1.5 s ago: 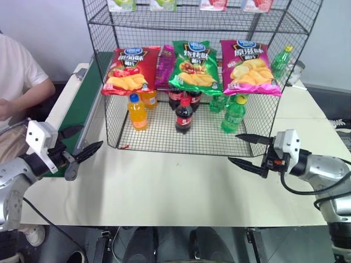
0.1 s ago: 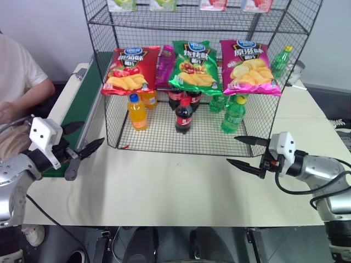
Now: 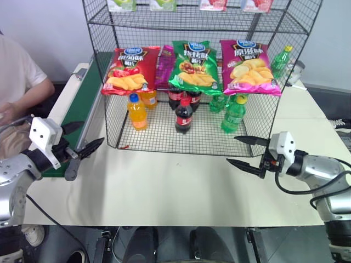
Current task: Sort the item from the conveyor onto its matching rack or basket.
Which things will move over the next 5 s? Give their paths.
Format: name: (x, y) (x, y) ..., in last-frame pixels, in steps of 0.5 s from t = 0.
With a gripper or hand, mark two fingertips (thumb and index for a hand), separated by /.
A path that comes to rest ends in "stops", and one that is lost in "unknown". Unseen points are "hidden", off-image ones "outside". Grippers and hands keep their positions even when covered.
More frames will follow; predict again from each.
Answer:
green chip bag: (195, 68) (191, 71) (186, 74) (169, 80) (115, 70) (61, 61) (66, 50) (105, 57) (102, 62) (89, 75) (79, 88)
left gripper: (85, 122)/(105, 138) (88, 125)/(108, 140) (91, 127)/(111, 142) (94, 127)/(113, 141) (91, 124)/(110, 139) (87, 121)/(107, 136) (85, 117)/(105, 131) (91, 120)/(110, 134) (80, 124)/(101, 138) (73, 121)/(94, 137) (54, 135)/(77, 151)
right gripper: (234, 138)/(226, 159) (233, 138)/(225, 160) (232, 138)/(225, 160) (231, 138)/(224, 159) (226, 135)/(219, 155) (220, 132)/(213, 151) (222, 132)/(214, 151) (220, 129)/(213, 148) (216, 129)/(209, 148) (202, 128)/(197, 151) (176, 147)/(178, 173)
hand on the left: outside outside outside (156, 56)/(167, 60) (99, 49)/(108, 47) (42, 41)/(49, 34) (56, 25)/(63, 20) (94, 55)/(101, 51) (103, 78)/(112, 64) outside outside
hand on the right: (1, 108)/(2, 123) (9, 112)/(12, 122) (18, 115)/(23, 121) (22, 119)/(31, 122) (18, 119)/(25, 127) (13, 119)/(19, 132) (13, 119)/(18, 133) (20, 116)/(25, 130) (21, 115)/(27, 128) (26, 108)/(28, 122) (9, 109)/(6, 123)

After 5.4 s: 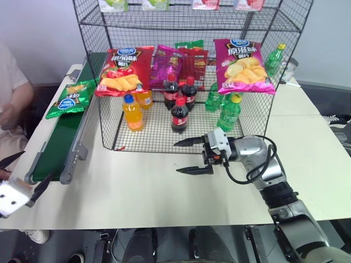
green chip bag: (73, 99) (66, 114) (56, 133) (51, 151) (53, 144) (82, 145) (112, 146) (144, 121) (162, 131) (174, 135) (174, 122)
left gripper: (25, 152)/(54, 174) (8, 158)/(34, 176) (14, 155)/(37, 174) (20, 155)/(43, 173) (39, 155)/(43, 156) (67, 157)/(71, 158) (95, 159)/(99, 161) (121, 135)/(126, 137) (134, 140)/(138, 142) (149, 140)/(152, 141) (132, 134)/(137, 141)
right gripper: (173, 145)/(175, 170) (172, 147)/(175, 173) (172, 147)/(175, 173) (172, 147)/(175, 172) (173, 145)/(175, 170) (182, 145)/(185, 166) (191, 144)/(195, 161) (205, 142)/(211, 155) (213, 136)/(204, 148) (204, 149)/(189, 170) (207, 131)/(198, 145)
hand on the right: (2, 114)/(3, 127) (1, 109)/(1, 120) (1, 109)/(1, 121) (1, 109)/(1, 121) (1, 108)/(1, 119) (2, 107)/(1, 119) stops

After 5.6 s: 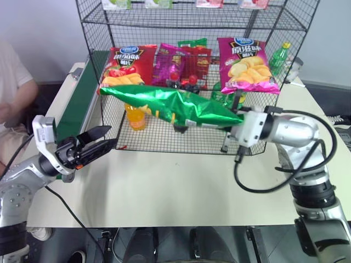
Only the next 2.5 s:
green chip bag: (173, 105) (191, 68) (193, 62) (190, 60) (184, 62) (178, 64)
left gripper: (111, 127)/(118, 140) (113, 123)/(123, 137) (116, 124)/(127, 137) (118, 126)/(129, 140) (117, 130)/(128, 143) (115, 133)/(128, 147)
right gripper: (211, 109)/(208, 116) (209, 73)/(210, 67) (208, 70)/(210, 65) (204, 66)/(204, 63) (190, 59)/(182, 63) (177, 52)/(160, 63)

